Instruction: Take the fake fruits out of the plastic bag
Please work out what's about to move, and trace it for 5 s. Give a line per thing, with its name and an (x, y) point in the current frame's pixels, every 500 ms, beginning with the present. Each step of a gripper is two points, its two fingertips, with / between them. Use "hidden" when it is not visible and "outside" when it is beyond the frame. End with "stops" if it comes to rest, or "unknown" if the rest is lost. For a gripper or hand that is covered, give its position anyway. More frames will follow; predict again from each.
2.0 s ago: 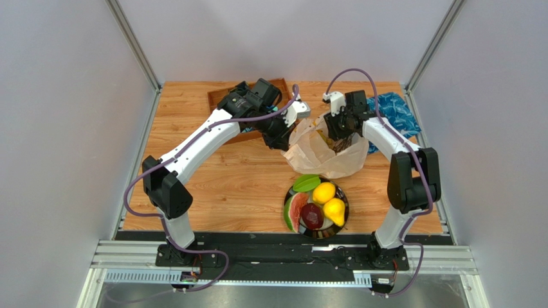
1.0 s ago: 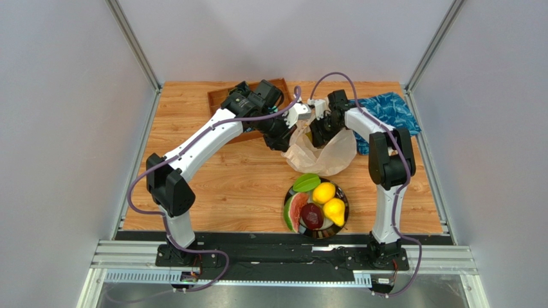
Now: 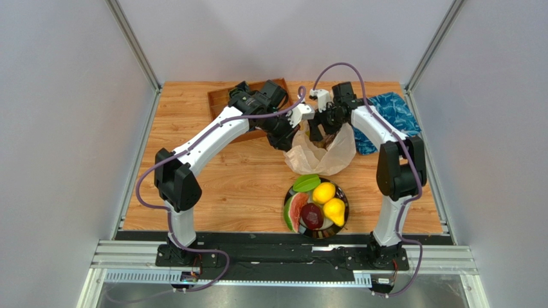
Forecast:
yellow star fruit: (313, 134) (311, 132) (318, 134) (334, 140) (341, 150) (341, 155) (339, 157) (339, 165) (338, 174) (340, 173) (343, 166)
brown longan bunch: (323, 140) (321, 135) (323, 137) (329, 145) (332, 155) hidden hidden hidden hidden hidden (336, 162)
robot's left gripper: (291, 152)/(291, 152) (290, 152)/(290, 152) (288, 152)/(288, 152) (289, 126)/(289, 126) (293, 120)/(293, 120) (295, 105)/(295, 105) (300, 129)/(300, 129) stops
robot's right gripper: (311, 139)/(325, 131) (303, 128)/(317, 123) (301, 130)/(309, 127) (323, 117)/(331, 112) (328, 159)/(335, 152) (327, 132)/(334, 124) (326, 163)/(336, 152) (327, 167)/(340, 151) (329, 178)/(340, 158) (327, 185)/(336, 167) (330, 170)/(334, 162)

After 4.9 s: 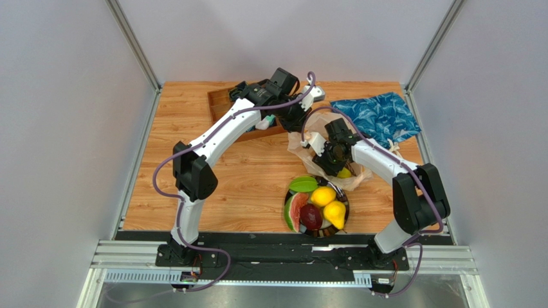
translucent plastic bag: (328, 151) (330, 150) (328, 145) (328, 142) (329, 140) (327, 143) (324, 148) (320, 146) (316, 144) (318, 145) (320, 146)
yellow star fruit: (342, 171) (345, 157) (335, 169) (322, 181) (310, 191) (306, 194) stops
brown longan bunch: (339, 166) (330, 155) hidden hidden hidden hidden (327, 151) (325, 147) (317, 143) (313, 146) (309, 149)
robot's left gripper: (303, 132)/(303, 132) (303, 127)/(303, 127) (301, 124)/(301, 124) (291, 132)/(291, 132) (288, 130)/(288, 130) (289, 131)/(289, 131) (286, 132)/(286, 132) (289, 137)/(289, 137) (279, 126)/(279, 126) (276, 114)/(276, 114) (282, 118)/(282, 118)
robot's right gripper: (329, 173)/(333, 166) (331, 152)/(336, 144) (328, 163)/(332, 153) (310, 202)/(310, 192) (302, 199)/(301, 187) (310, 178)/(316, 151) (326, 152)/(335, 140) (326, 153)/(331, 145) (328, 137)/(328, 135) (327, 155)/(327, 154) (329, 179)/(330, 178)

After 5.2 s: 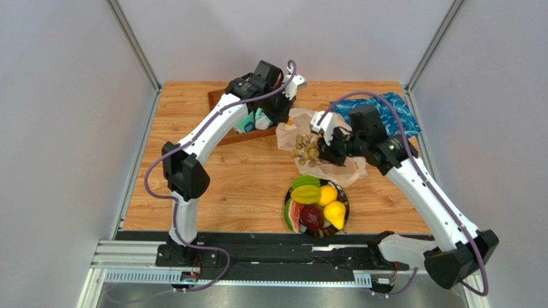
translucent plastic bag: (321, 147) (317, 143) (318, 140) (320, 139) (315, 136) (312, 134) (314, 136) (317, 136) stops
brown longan bunch: (307, 150) (311, 183) (313, 205) (318, 216) (329, 226) (338, 234) (341, 233) (342, 233) (342, 233) (346, 230) (350, 227)
robot's left gripper: (287, 121)/(287, 121) (284, 120)/(284, 120) (278, 131)/(278, 131) (277, 126)/(277, 126) (281, 112)/(281, 112) (284, 106)/(284, 106) (286, 106)/(286, 106) (288, 105)/(288, 105) (293, 108)/(293, 108) (288, 114)/(288, 114) (288, 114)/(288, 114)
robot's right gripper: (317, 155)/(317, 154) (311, 174)/(311, 173) (322, 201)/(322, 199) (326, 211)/(321, 193) (336, 193)/(333, 168) (342, 165)/(353, 144) (345, 200)/(354, 184) (345, 186)/(349, 167) (349, 218)/(341, 196) (356, 219)/(345, 202) (356, 204)/(356, 204)

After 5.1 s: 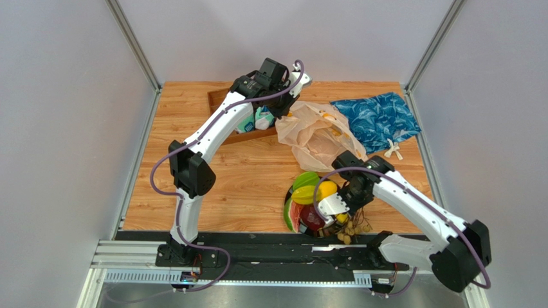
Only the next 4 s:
brown longan bunch: (351, 226) (352, 216) (334, 218) (331, 221) (329, 212) stops
robot's left gripper: (288, 114)/(288, 114) (288, 114)/(288, 114) (288, 114)/(288, 114) (289, 115)/(289, 115) (289, 116)/(289, 116) (290, 115)/(290, 115) (292, 98)/(295, 100) (275, 71)/(292, 86) (221, 94)/(243, 108)
robot's right gripper: (357, 201)/(357, 201) (349, 185)/(349, 185) (338, 188)/(338, 188) (334, 191)/(333, 189) (321, 183)/(319, 179) (317, 181)/(306, 160) (309, 154)/(310, 126) (330, 128)/(350, 107) (376, 144)/(404, 140)

